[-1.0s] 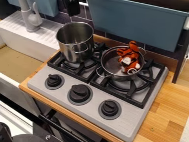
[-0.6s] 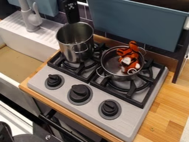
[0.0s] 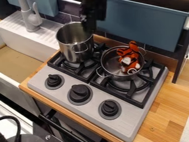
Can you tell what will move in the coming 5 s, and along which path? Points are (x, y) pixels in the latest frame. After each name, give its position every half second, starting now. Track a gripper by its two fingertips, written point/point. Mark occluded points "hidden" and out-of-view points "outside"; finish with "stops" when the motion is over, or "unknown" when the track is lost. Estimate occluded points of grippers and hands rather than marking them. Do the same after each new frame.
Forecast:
shallow steel pan: (122, 63) (122, 63) (122, 63) (122, 63) (122, 63) (118, 65) (108, 72) (102, 78) (99, 82) stops
orange plush tiger: (129, 58) (129, 58) (129, 58) (129, 58) (128, 59) (125, 61) (117, 67) (110, 75) (106, 79) stops
black robot gripper: (89, 33)/(101, 20) (104, 56)/(120, 42) (111, 76)/(125, 58) (116, 85)/(127, 66) (117, 81)/(119, 76) (110, 82)/(112, 77) (95, 87)/(98, 82) (87, 93)/(90, 88) (81, 98)/(90, 87) (79, 89)/(94, 73) (79, 70)/(93, 55)

